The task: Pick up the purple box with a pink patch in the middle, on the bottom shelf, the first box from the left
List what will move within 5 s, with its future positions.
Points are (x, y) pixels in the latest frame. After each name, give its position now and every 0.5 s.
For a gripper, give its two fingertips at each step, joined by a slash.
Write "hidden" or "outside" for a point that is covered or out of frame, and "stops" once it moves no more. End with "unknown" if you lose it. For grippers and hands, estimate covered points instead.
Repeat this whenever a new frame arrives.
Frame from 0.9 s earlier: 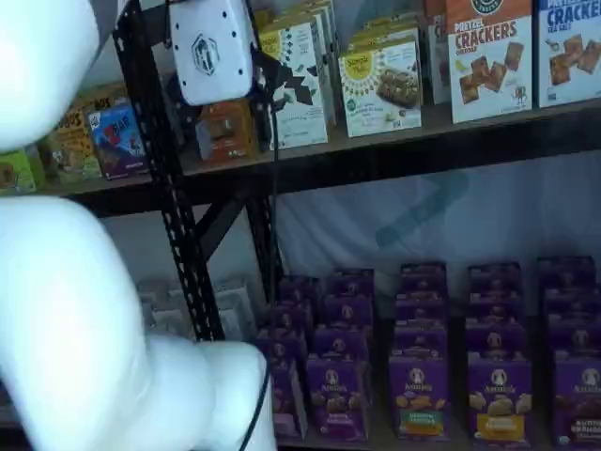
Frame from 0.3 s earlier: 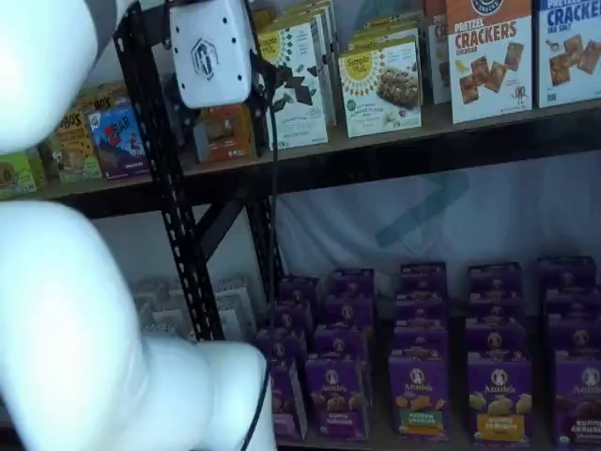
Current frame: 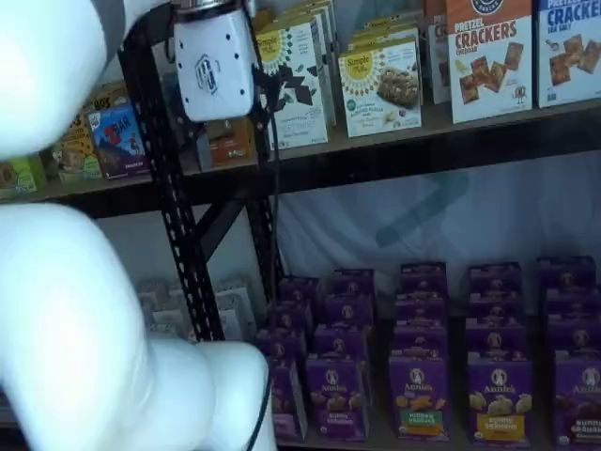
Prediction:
gripper: (208, 164)/(261, 160) (220, 189)/(271, 186) (235, 230)/(283, 227) (239, 273)/(285, 273) (244, 307)/(288, 307) (246, 345)/(288, 346) (248, 374)/(288, 377) (250, 388)/(289, 390) (247, 394)/(284, 394) (251, 390)/(286, 390) (259, 382)/(293, 382)

